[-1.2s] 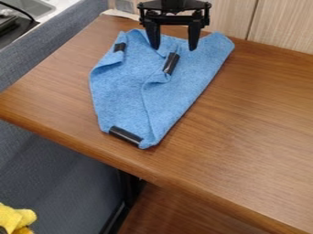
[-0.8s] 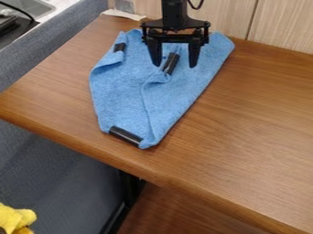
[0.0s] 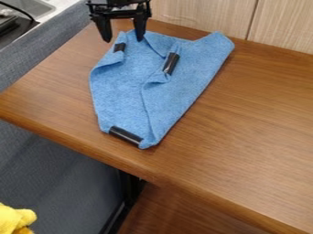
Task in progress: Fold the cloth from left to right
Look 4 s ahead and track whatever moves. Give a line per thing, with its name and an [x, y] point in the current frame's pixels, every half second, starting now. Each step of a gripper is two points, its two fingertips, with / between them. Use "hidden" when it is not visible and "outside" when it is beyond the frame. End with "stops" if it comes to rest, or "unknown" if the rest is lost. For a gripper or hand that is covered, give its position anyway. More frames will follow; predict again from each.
blue cloth with black tape: [153, 80] [153, 80] [153, 80] [152, 80] [151, 80] [154, 83] [160, 88] [164, 93] [161, 93]
black robot gripper: [108, 42]/[140, 41] [106, 50]/[131, 50] [105, 58]/[123, 59] [110, 50]/[124, 51] [116, 42]/[126, 43] [134, 52]/[142, 52] [159, 73]/[167, 73] [179, 89]/[188, 91] [172, 90]/[196, 94]

